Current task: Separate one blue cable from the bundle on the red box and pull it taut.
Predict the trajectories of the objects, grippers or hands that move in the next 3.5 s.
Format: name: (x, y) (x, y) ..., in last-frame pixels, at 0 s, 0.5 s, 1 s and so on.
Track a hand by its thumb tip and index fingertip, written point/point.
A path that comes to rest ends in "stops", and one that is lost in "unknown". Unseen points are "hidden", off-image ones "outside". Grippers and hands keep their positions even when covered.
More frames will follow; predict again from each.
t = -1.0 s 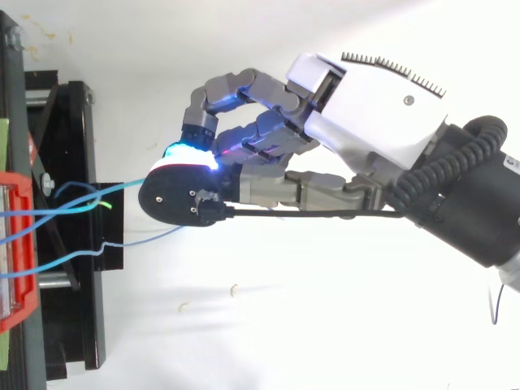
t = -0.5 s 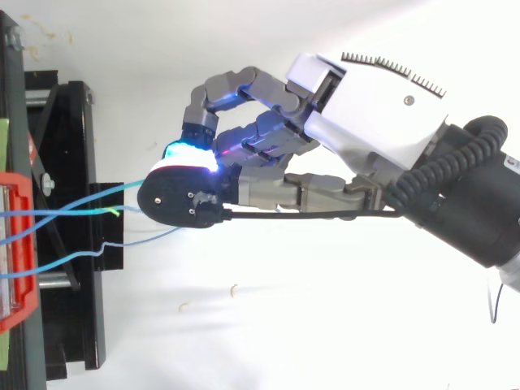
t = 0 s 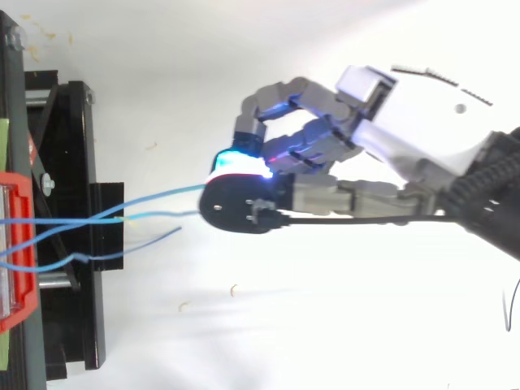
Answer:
long blue cable: (136, 201) (139, 208) (141, 216) stops
blue cable with yellow tie: (99, 220) (83, 238) (67, 257) (61, 265) (63, 266) (64, 267) (67, 267) (70, 267)
robot hand: (210, 195)/(225, 191) (238, 198)/(242, 195) (265, 202)/(258, 198) (276, 203)/(265, 200) stops

